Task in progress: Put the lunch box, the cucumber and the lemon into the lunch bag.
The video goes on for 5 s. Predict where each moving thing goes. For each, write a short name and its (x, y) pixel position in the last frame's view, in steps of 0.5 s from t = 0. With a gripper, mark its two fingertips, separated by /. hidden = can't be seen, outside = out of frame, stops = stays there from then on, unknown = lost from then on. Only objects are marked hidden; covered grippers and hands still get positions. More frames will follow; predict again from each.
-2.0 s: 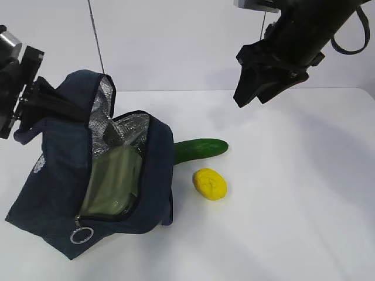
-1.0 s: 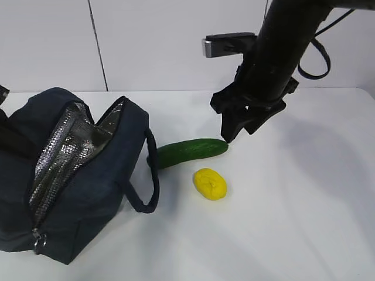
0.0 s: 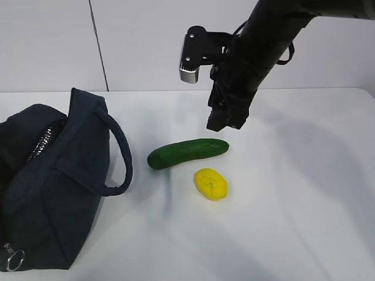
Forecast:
robot's left gripper: (7, 180)/(7, 180) (6, 173)/(6, 173) (0, 166)/(0, 166) (0, 166)/(0, 166) outside stops
robot's right gripper: (212, 127)/(212, 108) (204, 150)/(201, 132) (198, 147)/(196, 129) (189, 142)/(188, 115) (189, 153)/(183, 127) (184, 159)/(178, 134) (184, 166)/(178, 141) (184, 169)/(178, 145) (182, 171)/(176, 147) (181, 170)/(176, 150) (179, 162)/(176, 147)

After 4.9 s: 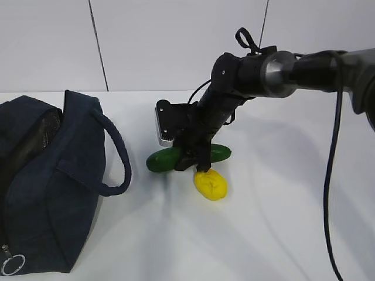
navy lunch bag: (40, 185) (40, 185) (41, 185) (43, 184) (47, 182) (48, 179) stops
green cucumber: (188, 156) (195, 126) (187, 97) (171, 61) (129, 24) (73, 64) (63, 118) (67, 127) (63, 140) (48, 177) (41, 194)
robot's left gripper: outside outside outside outside (12, 156)/(12, 156) (18, 143)/(18, 143) stops
robot's right gripper: (180, 166)/(176, 151) (183, 136)/(184, 121) (171, 83)/(184, 75) (152, 53)/(171, 57) outside/(124, 13) (48, 59)/(77, 74) (31, 117)/(57, 131) (51, 109)/(73, 121) (48, 115)/(72, 126) (43, 117)/(73, 129) (43, 119)/(75, 131)

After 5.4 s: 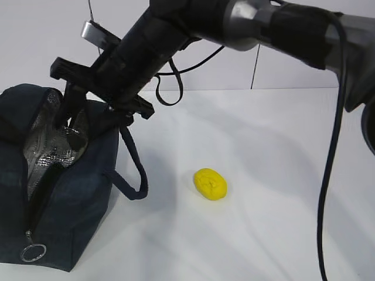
yellow lemon: (210, 184) (210, 184) (210, 184) (210, 184) (210, 184) (210, 184) (210, 184) (210, 184) (213, 183) (214, 183) (211, 176)
robot's left gripper: (18, 142)/(18, 142) (18, 145)/(18, 145) (14, 151)/(14, 151) (14, 153)/(14, 153) (11, 157)/(11, 157) stops
robot's right gripper: (60, 122)/(90, 132) (44, 72)/(75, 84) (92, 20)/(123, 24) (162, 95)/(186, 86) (193, 133)/(214, 121) (198, 143)/(222, 127) (200, 168)/(221, 152) (201, 184)/(221, 168) (207, 193)/(228, 177) (207, 199)/(227, 184) (209, 197)/(225, 185)

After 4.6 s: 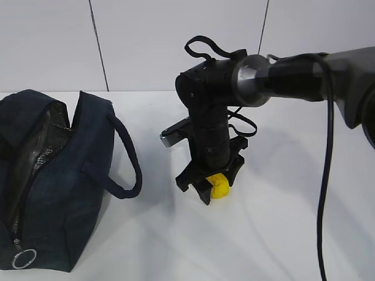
yellow lemon: (214, 183) (210, 175) (191, 154) (131, 123) (63, 94) (51, 108) (51, 131) hidden hidden hidden hidden
robot's right gripper: (207, 199)/(227, 184) (209, 197)/(224, 186) (194, 165)/(212, 155) (118, 138)/(143, 139) (39, 86)/(67, 103) (26, 114)/(52, 127) (29, 140)/(54, 152) (26, 138)/(57, 155) (22, 145)/(53, 161) (12, 143)/(45, 158) (77, 131)/(113, 135)

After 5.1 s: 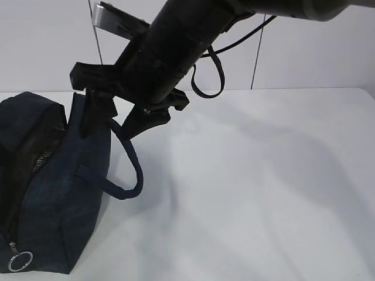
navy lunch bag: (45, 184) (45, 184) (45, 184) (47, 183) (67, 175) (105, 159) (139, 149) (157, 156) (153, 163) (155, 165) (159, 164)
pale green lunch box: hidden hidden hidden hidden (87, 177) (125, 163) (157, 156) (169, 164) (170, 167) (172, 167) hidden
green cucumber: hidden hidden hidden hidden (60, 185) (97, 172) (130, 164) (147, 169) (149, 174) hidden hidden
yellow lemon: hidden hidden hidden hidden (49, 213) (94, 200) (133, 192) (152, 193) hidden hidden hidden
robot's left gripper: (5, 162)/(5, 162) (5, 162)/(5, 162) (5, 162)/(5, 162) (5, 162)/(5, 162) (14, 154)/(14, 154) (58, 145)/(58, 145) (119, 123)/(119, 123) (130, 137)/(130, 137) (129, 147)/(129, 147) (126, 154)/(132, 146) (134, 138)/(143, 123)
robot's right gripper: (85, 131)/(120, 134) (83, 130)/(116, 135) (75, 143)/(108, 149) (80, 144)/(102, 148) (97, 162)/(97, 162) (138, 143)/(139, 143) (195, 119)/(195, 119) (195, 121)/(195, 121) (192, 131)/(193, 131) (187, 134)/(199, 128) (173, 99)/(193, 91)

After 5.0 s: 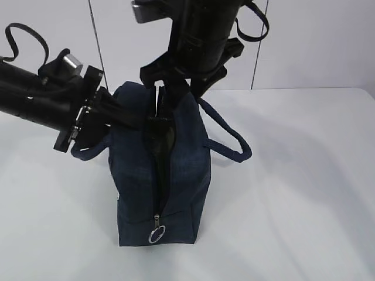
robot's left gripper: (133, 141)/(142, 126) (125, 143)/(135, 128) (108, 129)/(117, 114) (78, 110)/(89, 100) (29, 111)/(44, 109) (20, 151)/(33, 152) outside outside outside stops
robot's right gripper: (174, 102)/(193, 94) (175, 73)/(196, 66) (182, 29)/(206, 22) (208, 30)/(233, 23) (229, 6)/outside (276, 25)/(298, 19) (306, 127)/(324, 117) (296, 211)/(312, 199) (282, 246)/(297, 234) (257, 274)/(268, 261) outside

